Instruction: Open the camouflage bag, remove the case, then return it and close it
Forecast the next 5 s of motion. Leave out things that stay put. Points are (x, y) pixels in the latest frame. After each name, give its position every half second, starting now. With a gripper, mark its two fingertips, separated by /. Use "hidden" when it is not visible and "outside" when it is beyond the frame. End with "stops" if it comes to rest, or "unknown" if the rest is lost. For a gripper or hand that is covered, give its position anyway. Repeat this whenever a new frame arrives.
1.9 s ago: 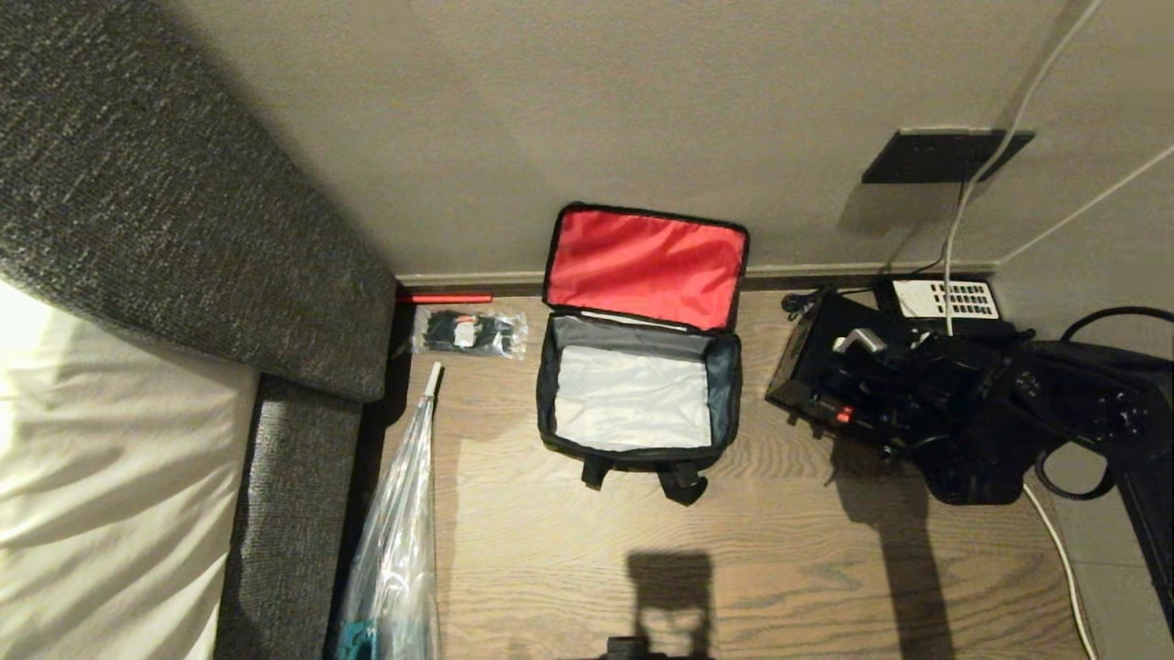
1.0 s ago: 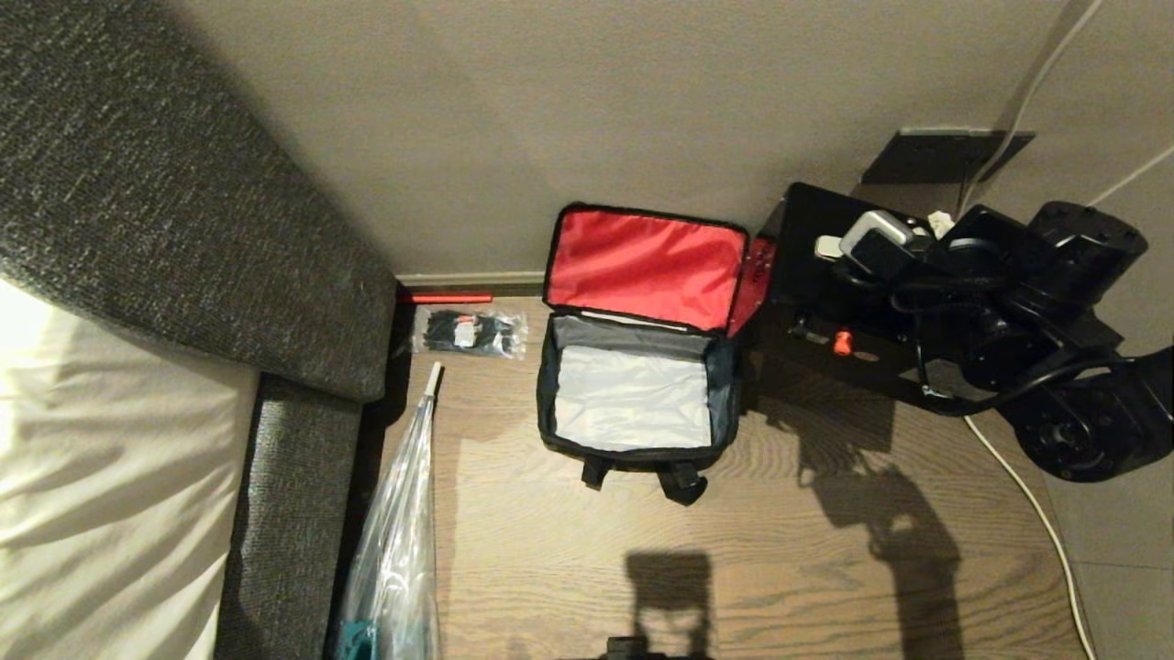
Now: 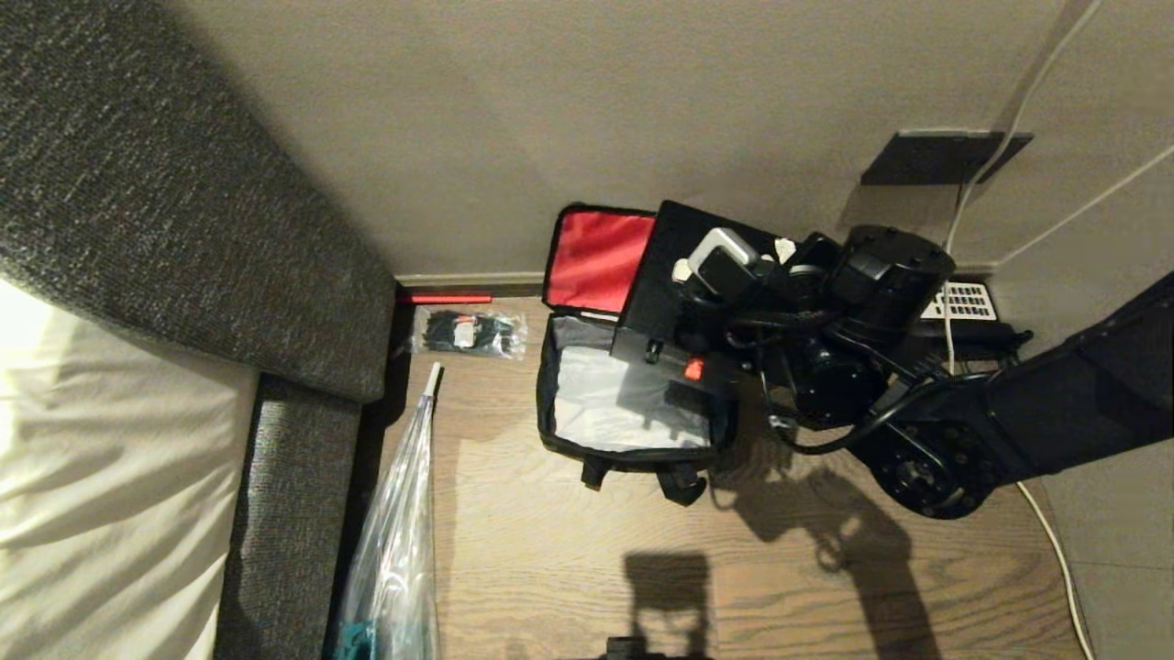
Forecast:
black case with handle: (712, 304) (675, 315) (639, 325) (619, 336) (633, 350) (638, 360) (642, 370) (646, 378) (661, 381) (663, 375) (672, 371)
robot's right gripper: (781, 226)/(790, 217) (712, 242)/(721, 234) (660, 262)/(669, 254) (645, 270)/(653, 261) (651, 287)/(658, 278) (658, 287)/(666, 278) (650, 310)/(657, 299) (652, 321)/(659, 311) (656, 321)/(662, 309) (648, 310)/(655, 296) (655, 305)/(662, 291)

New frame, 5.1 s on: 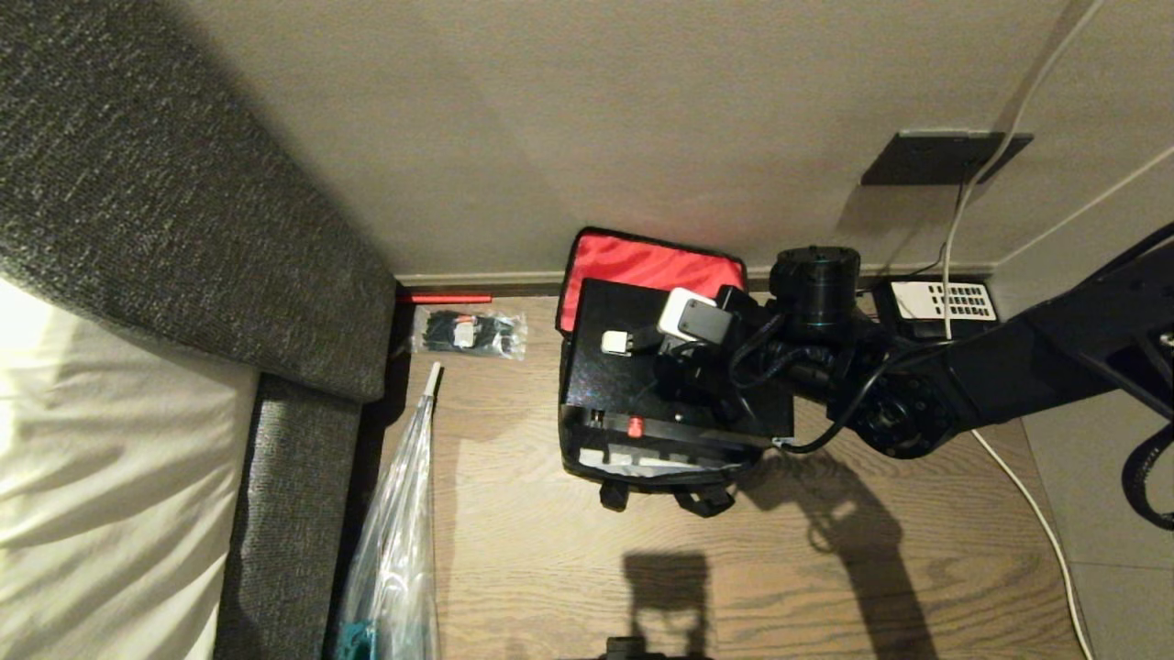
black case with handle: (675, 370) (680, 380) (684, 391) (678, 392) (673, 391) (667, 388) (660, 390) (658, 394) stops
robot's right gripper: (657, 306)/(663, 293) (662, 320)/(668, 306) (664, 330)/(669, 316) (655, 345)/(660, 332) (649, 337)/(654, 324) (643, 330)/(647, 316) (637, 335)/(641, 323) (636, 354)/(641, 342) (634, 345)/(639, 333) (622, 350)/(626, 337) (631, 356)/(635, 343)

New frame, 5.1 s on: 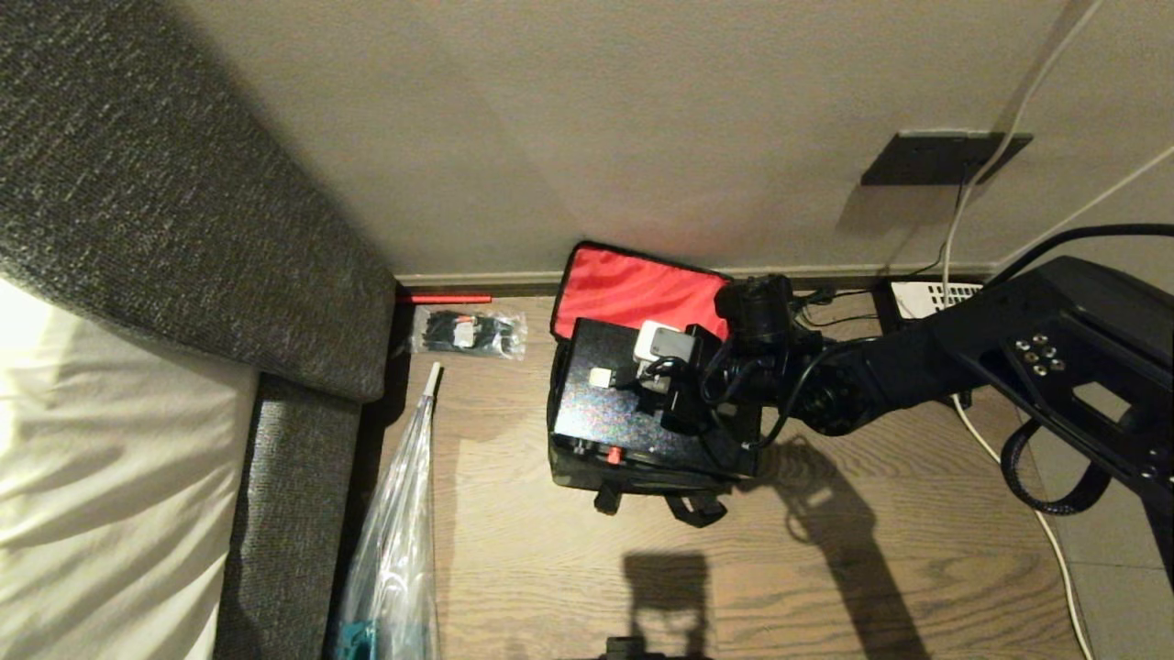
black case with handle: (655, 401) (656, 411) (658, 416) (660, 411) (649, 405) (641, 405) (644, 416) (651, 421) (656, 417) (667, 421) (672, 427)
camouflage bag with red lining: (642, 372) (649, 378) (653, 381) (653, 381) (650, 391) (648, 398) (648, 407) (648, 416) stops
robot's right gripper: (633, 357)/(637, 345) (638, 372)/(642, 360) (643, 377)/(647, 365) (641, 365)/(646, 353) (625, 356)/(630, 343) (621, 350)/(627, 336) (622, 374)/(628, 361) (631, 374)/(637, 361) (636, 365)/(642, 352) (647, 372)/(653, 358) (654, 372)/(659, 359)

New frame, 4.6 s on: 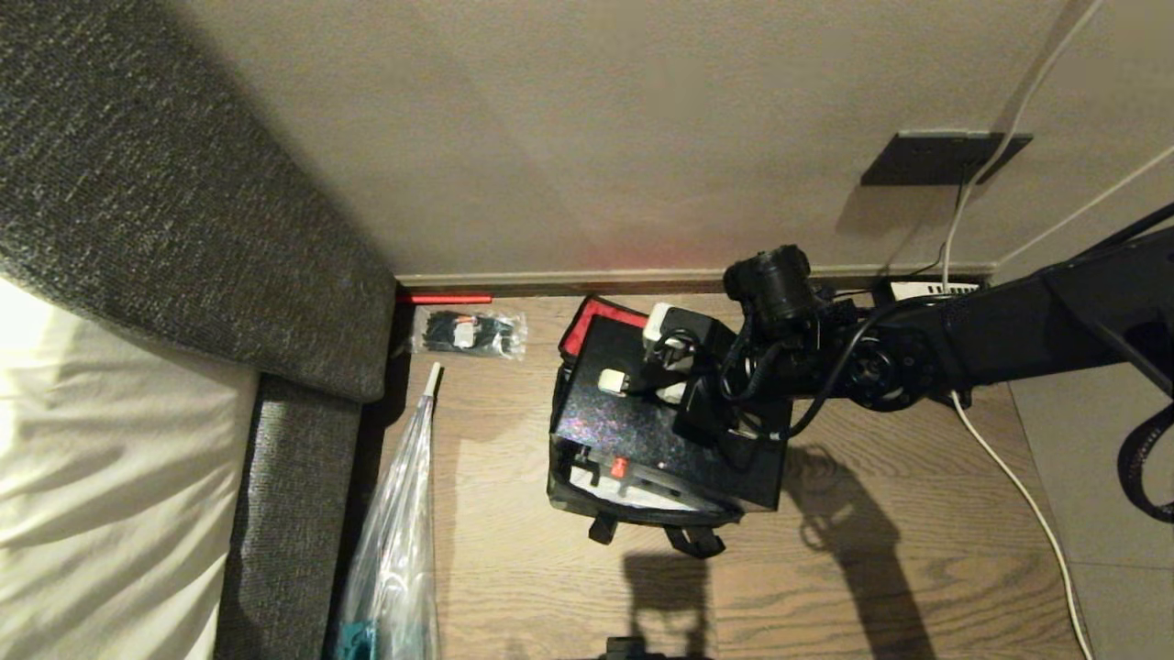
black case with handle: (670, 422) (672, 429) (675, 435) (668, 443) (664, 452) (660, 455) stops
robot's right gripper: (648, 370)/(654, 357) (655, 374)/(660, 361) (652, 390)/(656, 376) (646, 402)/(650, 389) (641, 415)/(645, 402) (637, 423)/(641, 409) (631, 423)/(635, 410) (625, 434)/(633, 411) (631, 453)/(647, 401) (672, 442)/(687, 398) (882, 471)/(883, 469)

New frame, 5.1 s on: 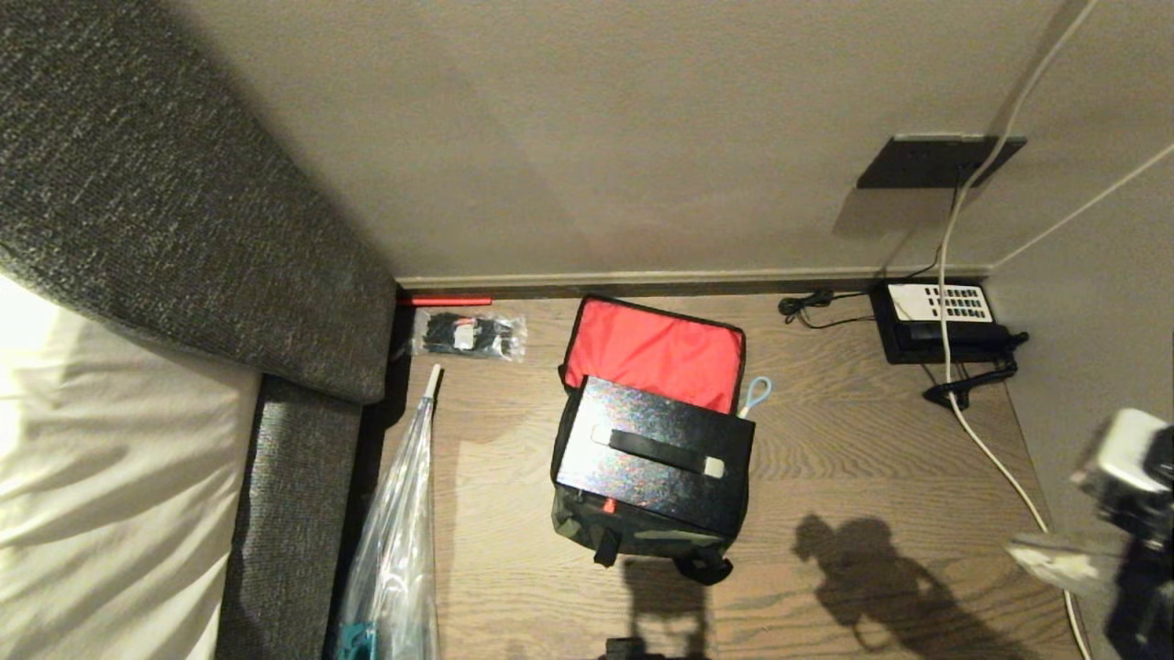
black case with handle: (653, 460) (653, 460) (653, 460) (653, 460) (654, 457) (660, 462) (680, 500) (686, 510) (677, 510) (638, 510) (638, 509)
camouflage bag with red lining: (651, 429) (651, 429) (651, 429) (651, 429) (651, 426) (656, 430) (675, 464) (680, 473) (672, 473) (638, 473) (638, 472)
robot's right gripper: (983, 504)/(984, 502) outside outside stops

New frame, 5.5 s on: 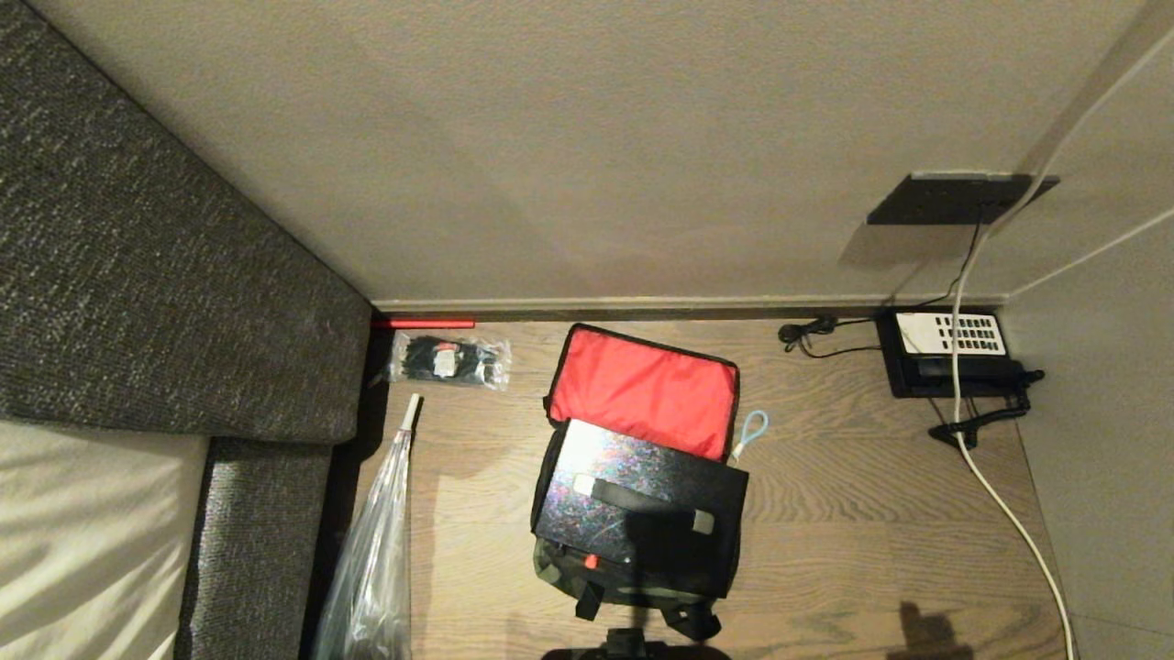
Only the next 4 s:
black case with handle: (638, 508) (640, 503) (641, 499) (642, 494) (645, 481) (649, 474) stops
camouflage bag with red lining: (638, 471) (639, 464) (640, 456) (640, 448) (644, 426) (646, 410) (647, 402) stops
robot's right gripper: outside outside outside outside outside outside outside (984, 470)/(985, 470) (828, 306)/(832, 314)

